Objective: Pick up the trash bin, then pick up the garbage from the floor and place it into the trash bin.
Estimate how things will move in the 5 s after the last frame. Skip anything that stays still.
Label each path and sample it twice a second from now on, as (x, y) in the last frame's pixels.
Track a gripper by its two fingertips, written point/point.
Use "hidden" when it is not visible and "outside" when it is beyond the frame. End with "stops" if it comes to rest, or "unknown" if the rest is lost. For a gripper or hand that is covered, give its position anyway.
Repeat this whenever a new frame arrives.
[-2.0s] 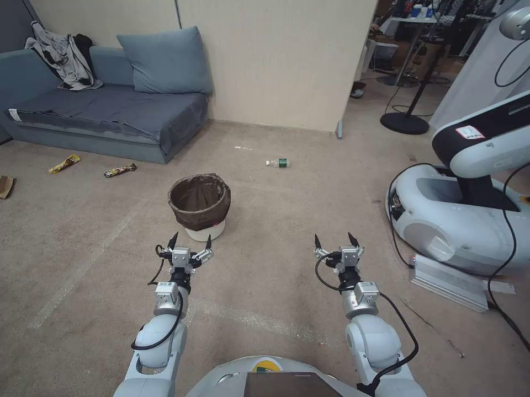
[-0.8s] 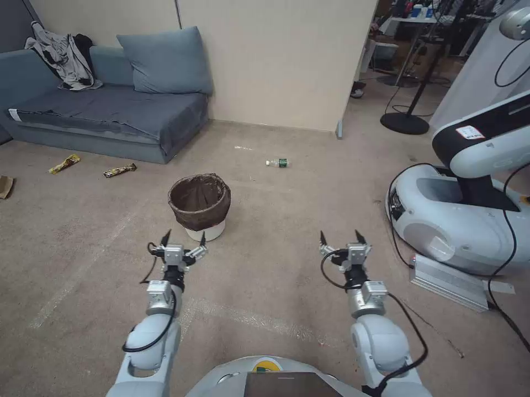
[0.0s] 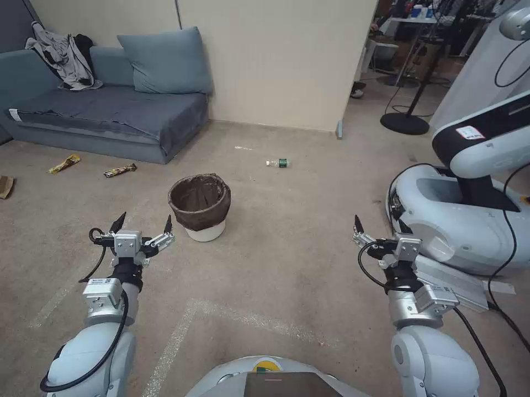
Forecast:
trash bin with dark liner: (200, 207) (200, 207) (200, 207) (200, 207) (200, 208) (199, 214) (196, 222) (194, 232) (191, 244) (187, 259) (183, 275)
clear plastic bottle with green label: (278, 163) (278, 163) (278, 163) (278, 163) (279, 164) (280, 167) (281, 172) (281, 177) (283, 182) (283, 189) (284, 196)

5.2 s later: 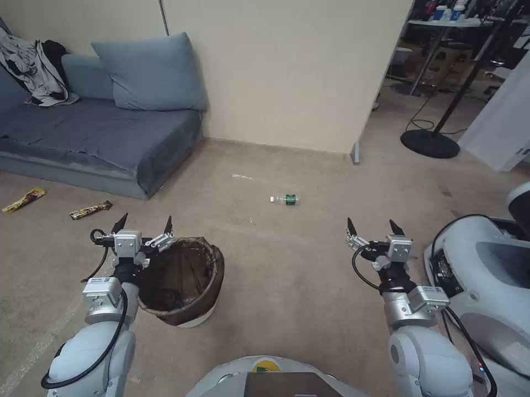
trash bin with dark liner: (181, 281) (181, 283) (181, 283) (181, 283) (181, 283) (181, 283) (180, 285) (182, 286) (184, 273) (184, 252) (183, 245)
robot's left gripper: (127, 215)/(171, 216) (124, 236)/(165, 235) (126, 256)/(164, 252) (126, 264)/(163, 259) (127, 276)/(163, 269) (126, 282)/(162, 275) (129, 284)/(159, 278) (142, 281)/(152, 279) (145, 276)/(151, 275) (145, 244)/(146, 243) (140, 232)/(142, 231)
robot's right gripper: (389, 222)/(350, 220) (388, 223)/(349, 220) (383, 227)/(346, 224) (376, 227)/(340, 225) (374, 228)/(338, 226) (370, 229)/(335, 226) (365, 227)/(330, 226) (365, 227)/(330, 225) (369, 227)/(333, 224) (377, 224)/(340, 221) (376, 223)/(339, 221)

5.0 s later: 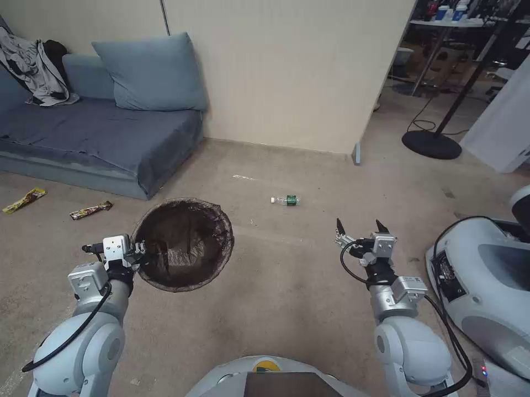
clear plastic bottle with green label: (287, 200) (287, 203) (289, 216) (291, 231) (294, 248) (296, 263) (299, 279) stops
robot's right gripper: (376, 223)/(339, 221) (375, 223)/(338, 221) (376, 222)/(339, 221) (375, 223)/(338, 222) (374, 224)/(337, 222) (374, 224)/(337, 223) (369, 225)/(333, 226) (354, 224)/(325, 235) (339, 238)/(319, 254) (327, 251)/(310, 267) (324, 255)/(308, 269)

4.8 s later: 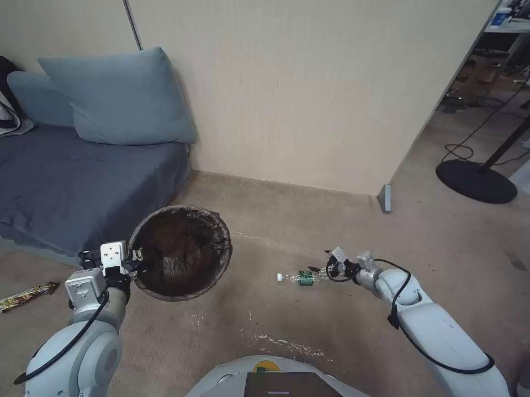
clear plastic bottle with green label: (299, 279) (299, 279) (299, 279) (299, 279) (298, 278) (298, 278) (297, 277) (304, 252) (299, 222) (263, 218) (212, 232)
robot's right gripper: (325, 253)/(309, 268) (318, 260)/(303, 276) (312, 265)/(297, 280) (303, 270)/(288, 285) (302, 274)/(287, 289) (302, 276)/(290, 288) (296, 279)/(291, 284) (303, 256)/(298, 261) (303, 220)/(297, 225) (263, 209)/(256, 216) (214, 235)/(207, 246)

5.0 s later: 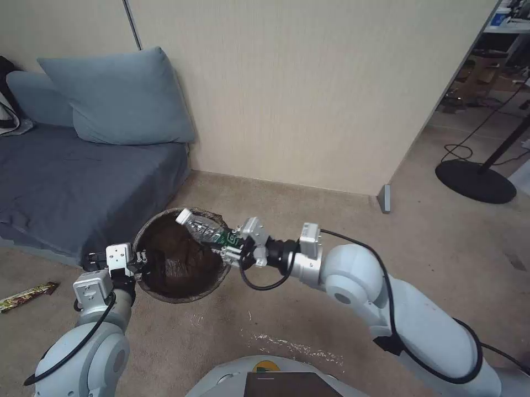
clear plastic bottle with green label: (212, 232) (202, 242) (194, 240) (191, 265) (196, 270) stops
robot's right gripper: (214, 235)/(207, 246) (204, 245)/(197, 255) (197, 241)/(189, 250) (202, 230)/(181, 254) (209, 221)/(182, 250) (251, 196)/(225, 221) (305, 199)/(277, 216) (346, 213)/(312, 219) (362, 235)/(326, 237) (370, 241)/(332, 242) (370, 243)/(333, 243)

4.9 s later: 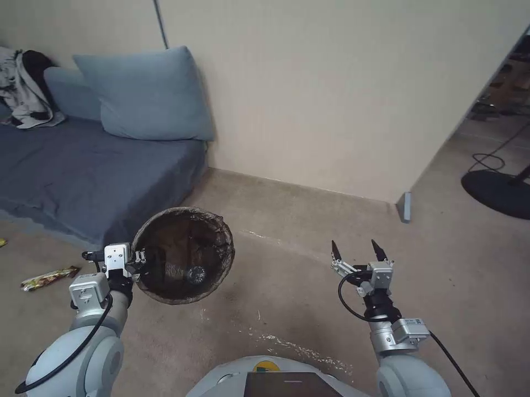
robot's right gripper: (371, 243)/(333, 243) (374, 242)/(336, 242) (377, 241)/(339, 241) (380, 243)/(342, 241) (383, 247)/(345, 245) (383, 247)/(345, 245) (385, 247)/(346, 245) stops

